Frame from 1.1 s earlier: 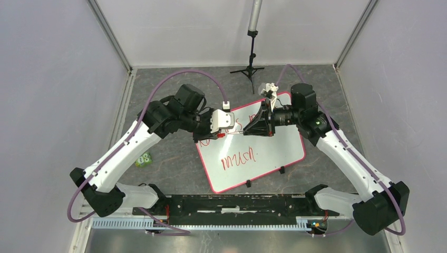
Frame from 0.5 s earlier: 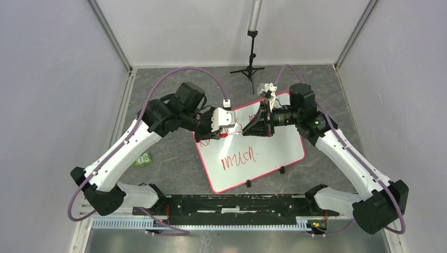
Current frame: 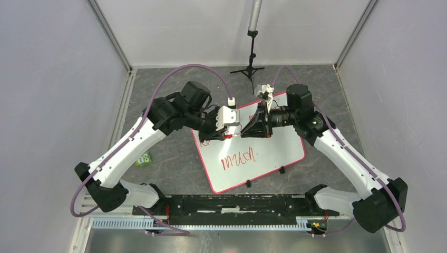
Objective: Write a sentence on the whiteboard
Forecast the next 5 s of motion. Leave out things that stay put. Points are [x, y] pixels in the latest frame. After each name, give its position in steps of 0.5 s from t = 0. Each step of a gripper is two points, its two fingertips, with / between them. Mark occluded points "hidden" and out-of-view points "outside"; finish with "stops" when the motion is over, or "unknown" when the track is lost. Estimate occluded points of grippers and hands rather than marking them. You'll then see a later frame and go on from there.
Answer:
white marker pen: [240, 135] [239, 137] [237, 127] [236, 129] [236, 131] [236, 133] [233, 123] [206, 101] [166, 108] [167, 132] [164, 135]
red marker cap: [227, 137] [228, 138] [226, 128] [225, 131] [225, 133] [226, 136] [221, 126] [195, 108] [159, 114] [159, 138] [159, 142]
robot's left gripper: [225, 137]/[225, 138] [227, 137]/[227, 140] [216, 110]/[220, 122] [224, 130]/[225, 138] [227, 138]/[227, 139] [227, 142]/[227, 143] [224, 130]/[225, 131] [192, 108]/[193, 109] [160, 121]/[161, 121] [161, 143]/[162, 143] [159, 147]/[161, 147]
robot's right gripper: [241, 134]/[241, 133] [239, 136]/[239, 135] [239, 124]/[239, 123] [238, 128]/[237, 127] [237, 130]/[236, 130] [235, 134]/[235, 133] [238, 122]/[238, 118] [266, 98]/[270, 83] [287, 106]/[298, 95] [298, 116]/[315, 105] [297, 117]/[313, 106]

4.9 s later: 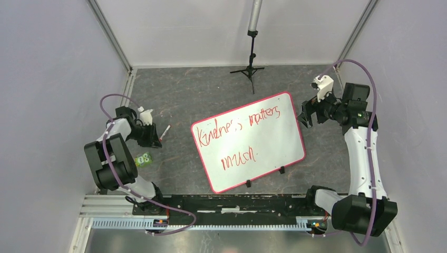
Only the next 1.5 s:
robot's left gripper: [159, 146]/[161, 146] [158, 150]/[162, 150] [143, 126]/[158, 126] [141, 113]/[158, 112]
robot's right gripper: [297, 117]/[313, 106] [296, 118]/[311, 107] [298, 113]/[313, 102] [318, 109]/[334, 101]

